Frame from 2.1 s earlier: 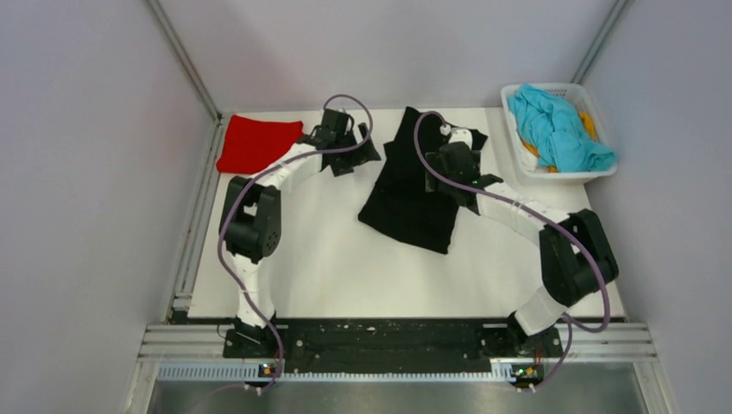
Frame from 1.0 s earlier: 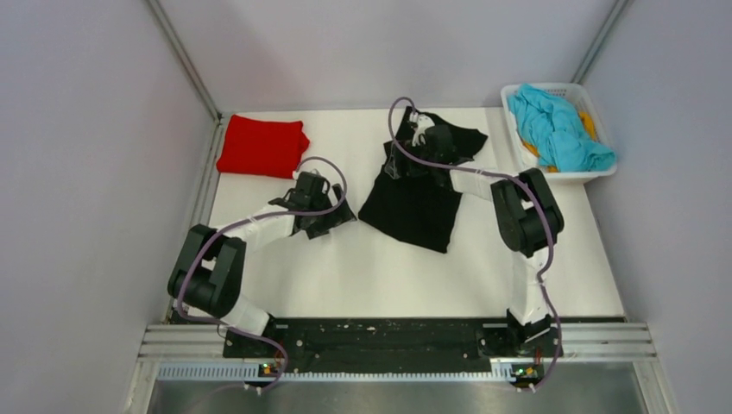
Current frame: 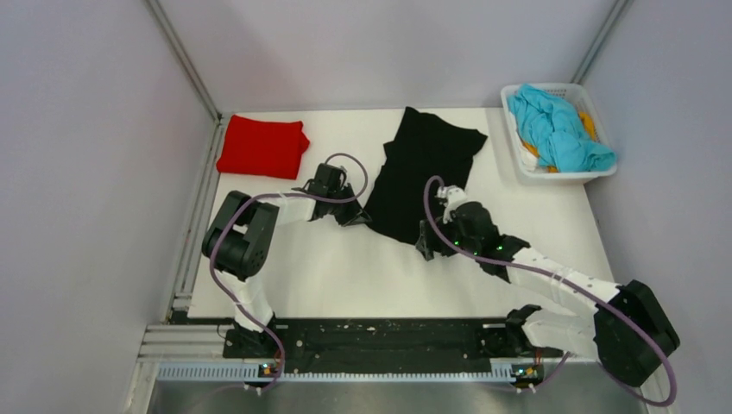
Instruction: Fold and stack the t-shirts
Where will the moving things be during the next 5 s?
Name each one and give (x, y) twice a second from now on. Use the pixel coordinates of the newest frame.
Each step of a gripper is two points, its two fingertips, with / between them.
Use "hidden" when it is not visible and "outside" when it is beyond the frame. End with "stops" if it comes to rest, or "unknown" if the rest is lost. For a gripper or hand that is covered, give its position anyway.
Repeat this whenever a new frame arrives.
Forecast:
black t-shirt: (422, 180) (420, 182) (412, 193) (387, 232) (370, 249) (377, 240) (391, 232) stops
robot's left gripper: (369, 220)/(369, 220) (361, 219)/(361, 219) (346, 227)/(346, 227) (308, 232)/(308, 232) (312, 223)/(312, 223) (352, 192)/(352, 192) (384, 181)/(387, 179) (376, 181)/(402, 172) (398, 195)/(423, 189) (358, 203)/(382, 191) (342, 191)/(368, 180)
robot's right gripper: (417, 245)/(444, 234) (419, 252)/(437, 241) (410, 262)/(411, 262) (357, 303)/(357, 302) (355, 292)/(355, 291) (407, 254)/(407, 254) (431, 242)/(438, 242) (445, 223)/(469, 227) (413, 241)/(434, 243) (411, 211)/(436, 214) (427, 186)/(456, 190)

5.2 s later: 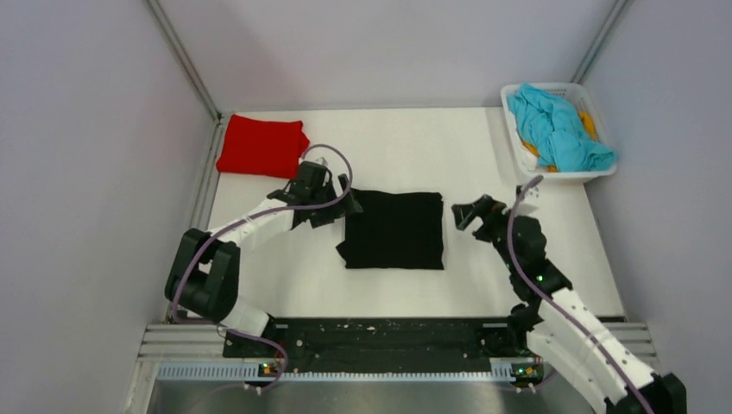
black t-shirt: (393, 230) (392, 228) (390, 226) (357, 195) (325, 160) (304, 136) (289, 122) (275, 122) (266, 132) (260, 138) (260, 138)
robot's left gripper: (335, 220)/(361, 209) (357, 223)/(378, 216) (357, 217)/(357, 216) (336, 176)/(337, 177) (299, 131)/(300, 131) (291, 115)/(291, 115) (281, 96)/(281, 96) (262, 101)/(262, 101) (228, 111)/(256, 116) (251, 122)/(282, 114) (313, 220)/(343, 216)
robot's right gripper: (454, 205)/(481, 214) (459, 231)/(483, 241) (458, 233)/(483, 244) (457, 237)/(484, 244) (458, 238)/(487, 246) (460, 239)/(489, 248) (461, 238)/(489, 247) (462, 239)/(491, 248) (463, 240)/(493, 249) (459, 235)/(488, 242) (458, 234)/(486, 240)

